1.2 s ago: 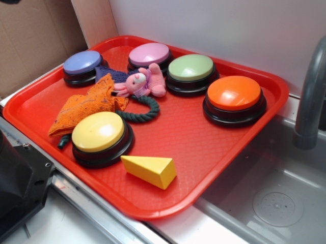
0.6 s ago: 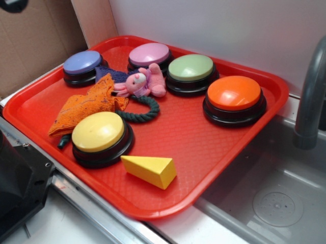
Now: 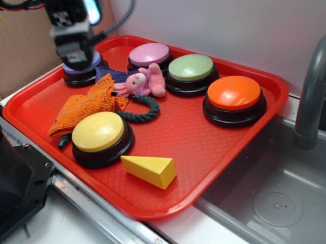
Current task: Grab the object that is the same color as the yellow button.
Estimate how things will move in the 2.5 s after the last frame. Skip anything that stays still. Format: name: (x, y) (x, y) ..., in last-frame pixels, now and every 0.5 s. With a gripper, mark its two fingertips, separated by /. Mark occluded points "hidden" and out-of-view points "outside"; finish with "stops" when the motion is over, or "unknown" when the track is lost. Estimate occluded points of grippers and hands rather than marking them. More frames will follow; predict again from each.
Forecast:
yellow wedge block: (152, 170) (152, 170) (155, 169) (157, 167) (164, 164) (154, 127)
robot's right gripper: (98, 32)/(91, 64) (141, 87)/(117, 122) (160, 139)/(134, 174) (178, 161)/(151, 195) (183, 167)/(167, 187) (170, 133)/(160, 154)

